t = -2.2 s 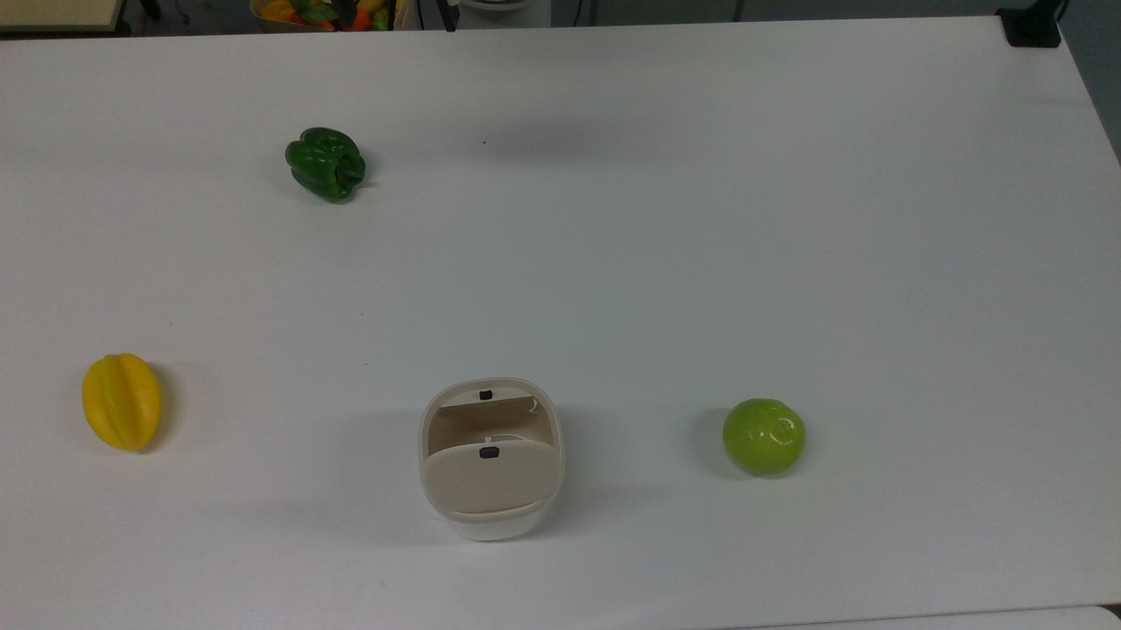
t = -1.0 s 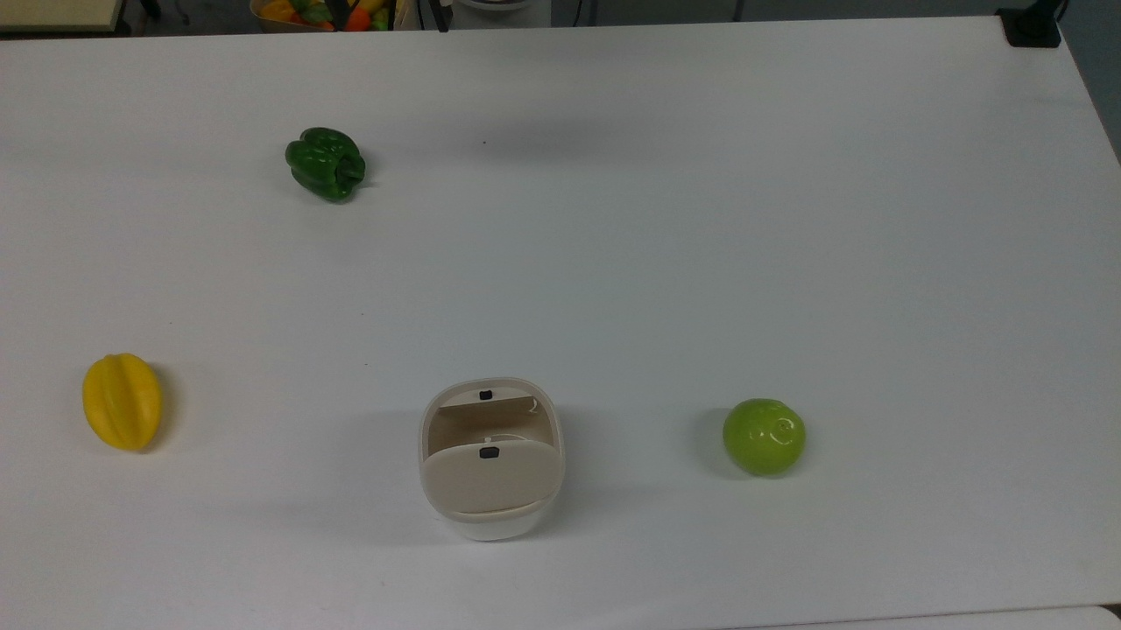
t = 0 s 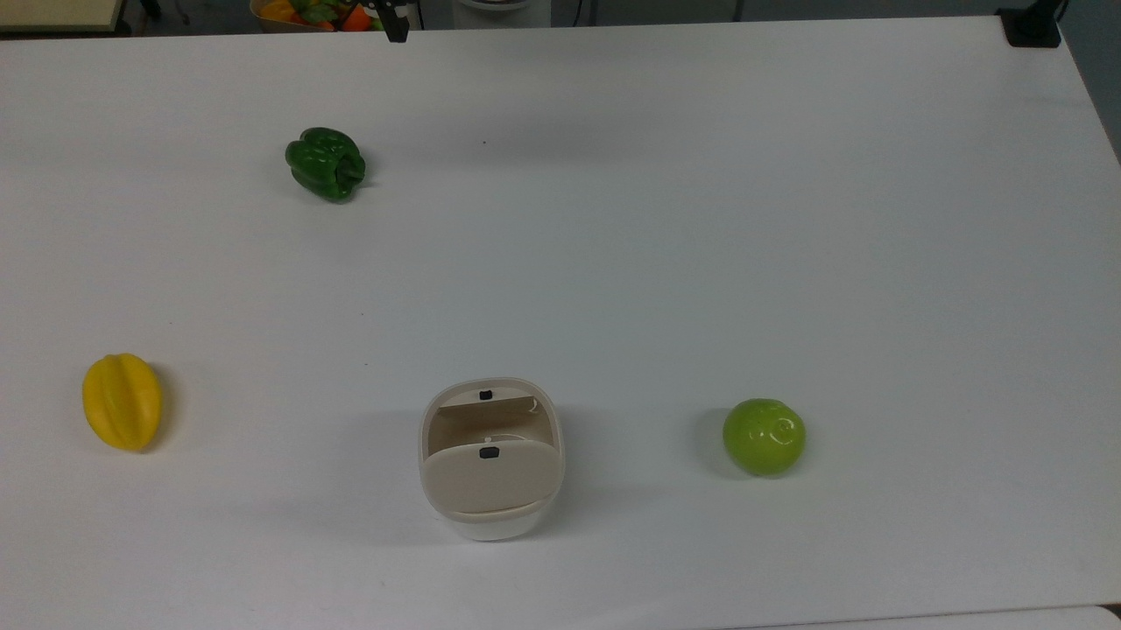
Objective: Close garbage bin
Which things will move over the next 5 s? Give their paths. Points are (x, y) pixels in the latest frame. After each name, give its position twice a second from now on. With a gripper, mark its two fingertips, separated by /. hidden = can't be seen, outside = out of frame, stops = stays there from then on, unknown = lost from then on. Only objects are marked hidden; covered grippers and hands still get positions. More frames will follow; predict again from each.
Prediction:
gripper: (400, 36)/(401, 36) (372, 72)/(372, 72) (347, 169)/(348, 169) (363, 251)/(365, 251) (427, 350)/(428, 350) (449, 377)/(450, 377) (449, 431)/(451, 431) (462, 458)/(463, 458) (477, 475)/(478, 475) (493, 465)/(494, 464) (502, 454)/(503, 454)

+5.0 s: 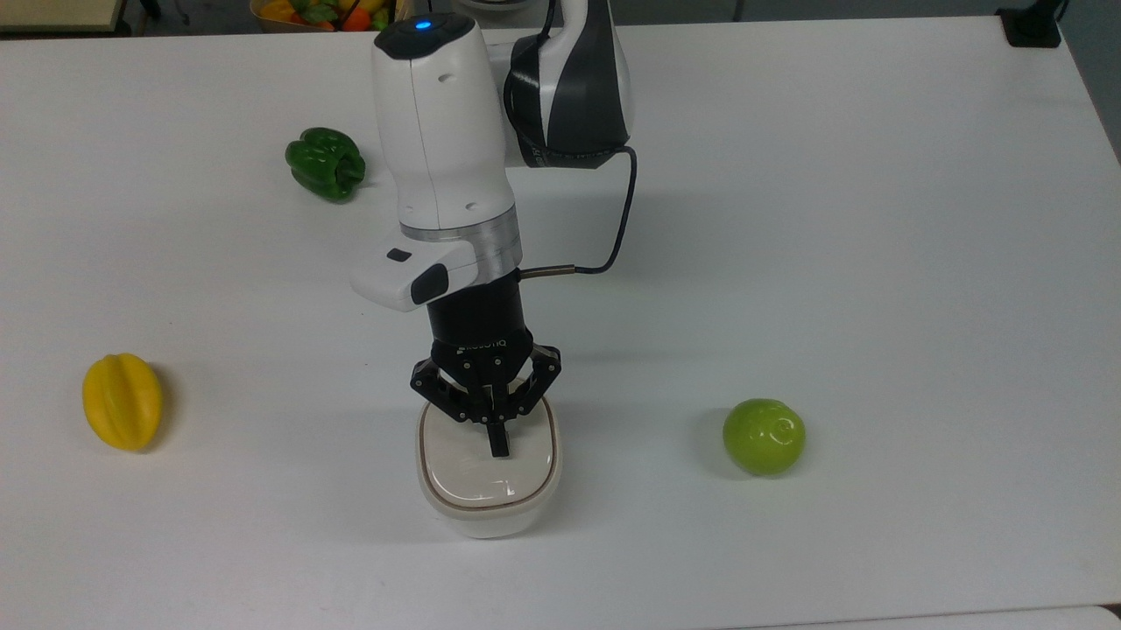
small white lidded garbage bin: (489, 457) (487, 452) (482, 444) (480, 441) stops
gripper: (502, 452)/(503, 452) (499, 444)/(500, 444) (489, 416)/(490, 416) (475, 392)/(476, 392) (476, 386)/(477, 386) (477, 384)/(478, 384) (477, 383)/(478, 383) (471, 374)/(472, 374) (453, 252)/(458, 251) (381, 125)/(439, 125) (291, 14)/(389, 20)

